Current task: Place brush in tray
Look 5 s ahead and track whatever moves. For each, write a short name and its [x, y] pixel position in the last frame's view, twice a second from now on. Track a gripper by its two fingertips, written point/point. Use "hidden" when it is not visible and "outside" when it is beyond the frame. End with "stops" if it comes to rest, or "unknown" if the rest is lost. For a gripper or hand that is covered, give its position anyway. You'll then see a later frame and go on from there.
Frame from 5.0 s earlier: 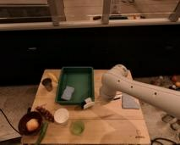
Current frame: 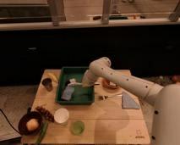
white dish brush: [81, 84] [81, 84] [80, 84] [80, 84] [80, 85] [80, 85] [79, 85] [79, 85] [79, 87] [79, 90] [78, 90]
robot's right gripper: [83, 86]/[83, 85] [81, 86]/[81, 85] [80, 87]/[80, 86] [80, 87]/[80, 86] [80, 88]/[80, 86] [80, 87]/[80, 86] [80, 87]/[80, 86] [80, 91]/[80, 83] [81, 95]/[79, 79] [80, 94]/[79, 78] [81, 93]/[79, 77]

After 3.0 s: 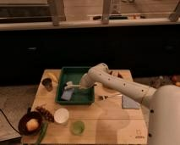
white dish brush: [79, 85] [79, 85] [79, 87] [79, 90] stops
robot's right gripper: [80, 87]/[80, 86] [80, 91]/[80, 83] [81, 95]/[79, 79] [80, 94]/[79, 78] [81, 93]/[79, 77] [83, 93]/[82, 76] [88, 92]/[86, 75] [91, 91]/[90, 74] stops

